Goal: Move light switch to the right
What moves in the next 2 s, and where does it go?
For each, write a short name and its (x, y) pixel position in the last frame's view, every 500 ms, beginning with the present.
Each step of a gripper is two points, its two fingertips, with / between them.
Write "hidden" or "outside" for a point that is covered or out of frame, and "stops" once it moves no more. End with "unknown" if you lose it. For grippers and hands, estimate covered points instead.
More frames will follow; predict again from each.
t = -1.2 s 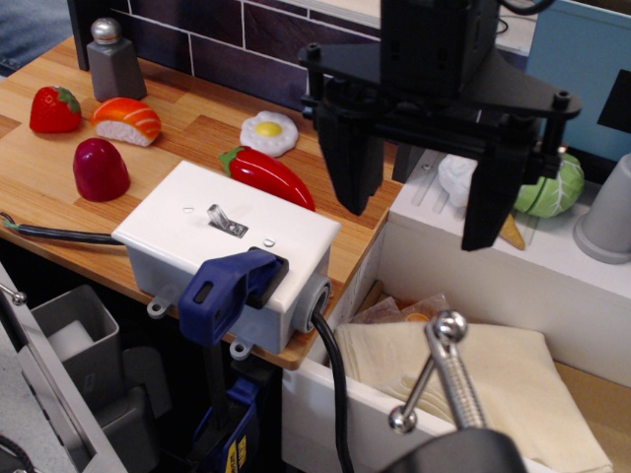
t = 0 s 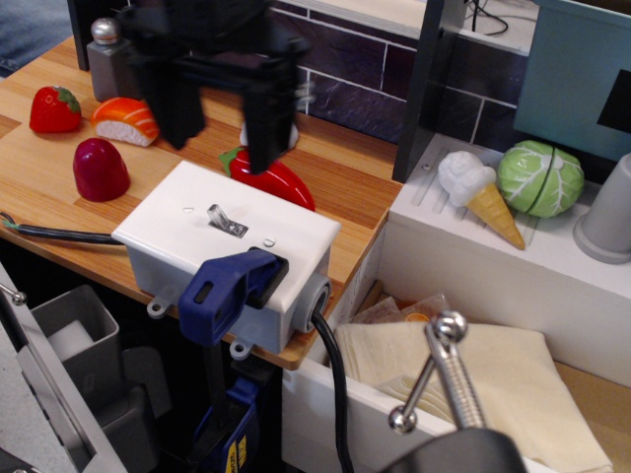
black robot gripper: (179, 147)/(258, 172) (175, 173)/(250, 198) (170, 199)/(241, 224) (178, 219)/(250, 241) (201, 233)/(276, 253)

